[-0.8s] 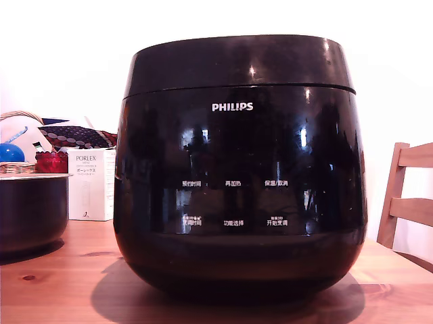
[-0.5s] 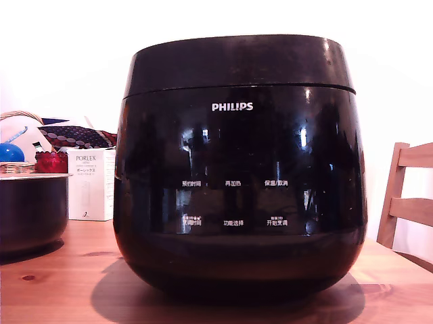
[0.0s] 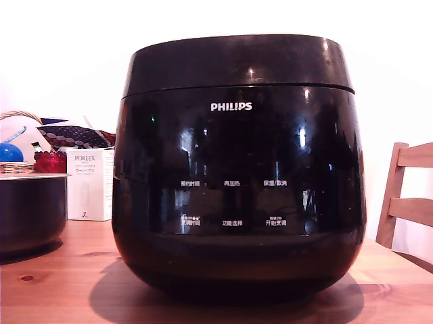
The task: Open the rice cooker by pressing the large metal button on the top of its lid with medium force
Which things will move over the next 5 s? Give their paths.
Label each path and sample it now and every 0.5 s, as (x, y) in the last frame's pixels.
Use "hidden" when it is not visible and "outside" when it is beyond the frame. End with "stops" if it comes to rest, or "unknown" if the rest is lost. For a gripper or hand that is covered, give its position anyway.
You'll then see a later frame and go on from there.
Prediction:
black rice cooker lid: (239, 63) (239, 63) (239, 63) (239, 63) (239, 63) (239, 63) (239, 63) (239, 63) (239, 57) (238, 43) (238, 40)

